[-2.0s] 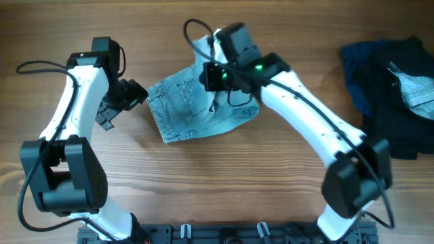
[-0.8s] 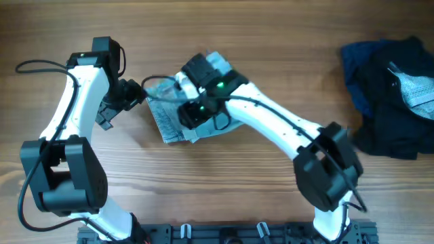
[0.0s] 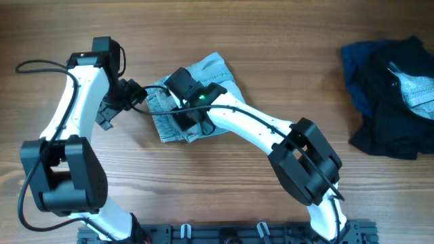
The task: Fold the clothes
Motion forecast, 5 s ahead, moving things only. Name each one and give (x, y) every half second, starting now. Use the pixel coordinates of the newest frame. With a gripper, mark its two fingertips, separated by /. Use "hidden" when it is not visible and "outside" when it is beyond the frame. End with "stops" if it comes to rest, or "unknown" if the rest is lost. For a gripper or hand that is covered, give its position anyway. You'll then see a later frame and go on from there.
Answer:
light blue denim shorts: (197, 103) (197, 103) (197, 103) (197, 104) (197, 104) (193, 107) (185, 108) stops
robot's left gripper: (112, 125)/(138, 104) (112, 125)/(138, 104) (116, 121)/(142, 100) (185, 99)/(191, 96) (187, 110)/(187, 110) (178, 116)/(178, 116) (159, 105)/(160, 104) (160, 101)/(165, 97) (149, 103)/(156, 99) (153, 92)/(164, 85) (187, 118)/(189, 117)
robot's right gripper: (182, 117)/(183, 117) (166, 114)/(172, 111) (178, 74)/(203, 66) (214, 73)/(214, 73) (206, 89)/(207, 89) (217, 61)/(218, 61) (211, 77)/(211, 77) (205, 121)/(206, 121) (226, 121)/(227, 122) (217, 87)/(222, 87) (216, 79)/(216, 79)

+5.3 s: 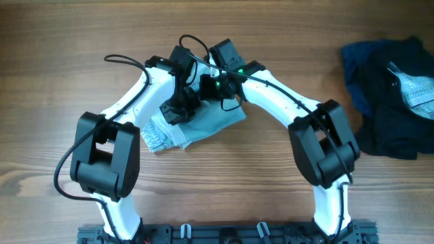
light blue denim shorts: (186, 108) (187, 109) (171, 116) (165, 118) (164, 117) stops
robot's left gripper: (187, 120)/(189, 119) (188, 125)/(188, 125) (148, 133)/(148, 132) (141, 122)/(158, 110) (128, 123)/(141, 111) (135, 124)/(147, 112) stops
robot's right gripper: (200, 94)/(201, 94) (192, 59)/(192, 59) (224, 64)/(225, 64) (201, 108)/(213, 99) (197, 110)/(206, 99) (189, 118)/(196, 109) (199, 83)/(199, 82) (200, 109)/(211, 99) (189, 126)/(198, 115) (197, 107)/(197, 107) (213, 84)/(218, 80)

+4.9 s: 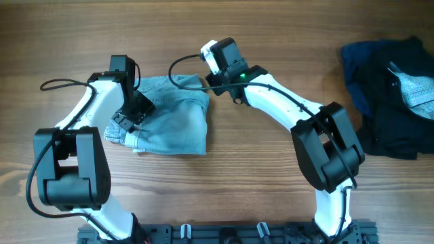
light blue denim shorts: (161, 117) (161, 117) (161, 116) (160, 112) (158, 111) (158, 111) (158, 111) (158, 110) (159, 108) (117, 106) (102, 109)
robot's left gripper: (135, 127)/(147, 115) (134, 128)/(147, 115) (134, 128)/(147, 115) (134, 128)/(146, 117) (116, 123)/(128, 112) (156, 110)/(156, 110) (150, 115)/(150, 115) (120, 112)/(120, 112) (152, 94)/(155, 90) (105, 101)/(108, 95) (67, 124)/(77, 91)
robot's right gripper: (215, 74)/(215, 74) (202, 99)/(214, 89) (198, 104)/(204, 99) (195, 82)/(196, 82) (211, 83)/(239, 73) (199, 92)/(199, 92) (178, 127)/(179, 127) (189, 125)/(189, 125) (206, 79)/(212, 80) (219, 84)/(224, 85) (220, 88)/(227, 90)

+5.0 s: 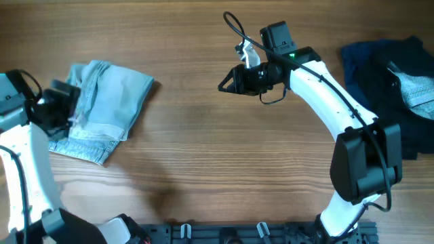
light blue denim shorts: (102, 109) (102, 109) (102, 109) (102, 108) (103, 105) (103, 105) (100, 109) (97, 112) (95, 104) (93, 92) (91, 80)
robot's left gripper: (67, 124)/(77, 91) (100, 133)/(101, 131) (89, 134)/(94, 119) (86, 142)/(91, 113) (88, 128)/(89, 123) (88, 125)/(88, 125) (78, 135)/(78, 135) (64, 151)/(65, 146) (88, 108)/(88, 108) (97, 100)/(97, 100) (87, 69)/(87, 69)

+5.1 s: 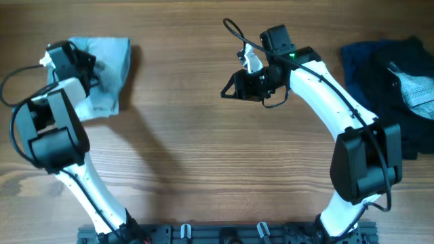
light blue denim shorts: (91, 77) (90, 57) (94, 55) (93, 54) stops
robot's left gripper: (83, 58)/(83, 58) (90, 35)/(90, 35) (87, 36)/(88, 35) (97, 41)/(97, 41) (86, 46)/(96, 33) (45, 61)/(72, 27) (51, 77)/(78, 44) (52, 78)/(79, 44) stops
robot's right gripper: (223, 95)/(233, 97) (224, 95)/(235, 97) (226, 98)/(237, 100) (225, 96)/(237, 98) (228, 98)/(242, 100) (267, 95)/(304, 94) (280, 111)/(319, 109) (311, 96)/(351, 99) (324, 118)/(358, 122) (318, 122)/(352, 125) (318, 122)/(352, 125)

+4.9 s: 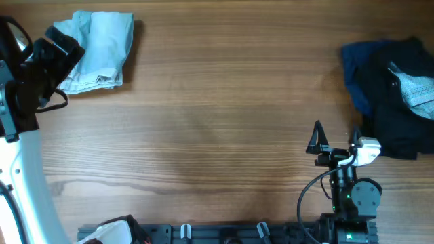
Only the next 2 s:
robot's left gripper: (52, 78)/(79, 44) (92, 96)/(127, 78) (120, 125)/(153, 125) (118, 131)/(150, 129) (119, 131)/(153, 130)

